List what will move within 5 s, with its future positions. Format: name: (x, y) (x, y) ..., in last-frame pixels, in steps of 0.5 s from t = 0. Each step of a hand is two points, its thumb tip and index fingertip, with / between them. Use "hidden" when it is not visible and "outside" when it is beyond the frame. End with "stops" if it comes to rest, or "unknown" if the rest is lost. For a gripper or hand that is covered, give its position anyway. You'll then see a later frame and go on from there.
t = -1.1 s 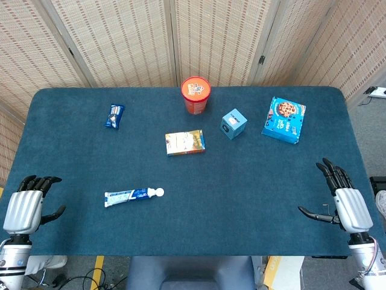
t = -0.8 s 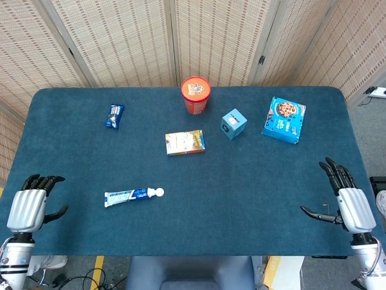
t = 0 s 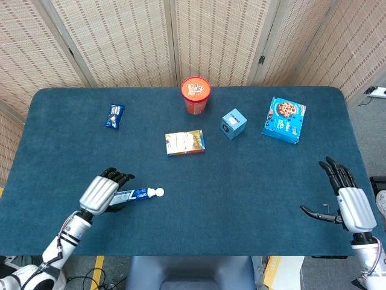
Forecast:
blue and white toothpaste tube: (133, 196) (133, 196) (130, 191) (129, 190) (129, 188) (130, 184) (143, 176) (162, 181) (169, 183) stops
left robot hand: (125, 206)/(134, 177) (129, 207)/(141, 181) (121, 198)/(128, 175) (124, 198)/(128, 178) (124, 194)/(127, 180) (126, 191)/(127, 178) (136, 183)/(138, 171) (154, 188)/(156, 175) (161, 190)/(164, 177) stops
right robot hand: (301, 206)/(319, 162) (302, 206)/(321, 163) (303, 207)/(323, 163) (305, 206)/(324, 163) (305, 205)/(326, 163) (303, 205)/(323, 161) (273, 196)/(283, 149) (241, 188)/(241, 140) (220, 182)/(216, 135) (209, 179)/(199, 130) (200, 176)/(191, 128)

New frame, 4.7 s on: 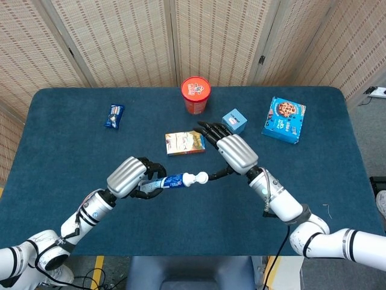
blue and white toothpaste tube: (169, 182) (167, 182) (164, 180) (160, 176) (160, 174) (161, 173) (161, 173) (162, 173) (160, 171) (158, 167) (158, 167)
left robot hand: (162, 188)/(164, 176) (161, 188)/(164, 176) (159, 185)/(162, 174) (156, 181)/(158, 170) (157, 180)/(158, 168) (158, 179)/(159, 167) (159, 179)/(160, 167) (159, 178)/(160, 166) (157, 176)/(158, 165) (154, 173)/(154, 162) (155, 173)/(155, 161)
right robot hand: (206, 178)/(194, 129) (196, 175)/(189, 128) (192, 176)/(187, 129) (188, 183)/(183, 137) (179, 184)/(173, 140) (168, 184)/(162, 141) (160, 185)/(154, 142) (156, 186)/(150, 142) (156, 185)/(151, 140) (159, 181)/(153, 137) (155, 182)/(148, 138)

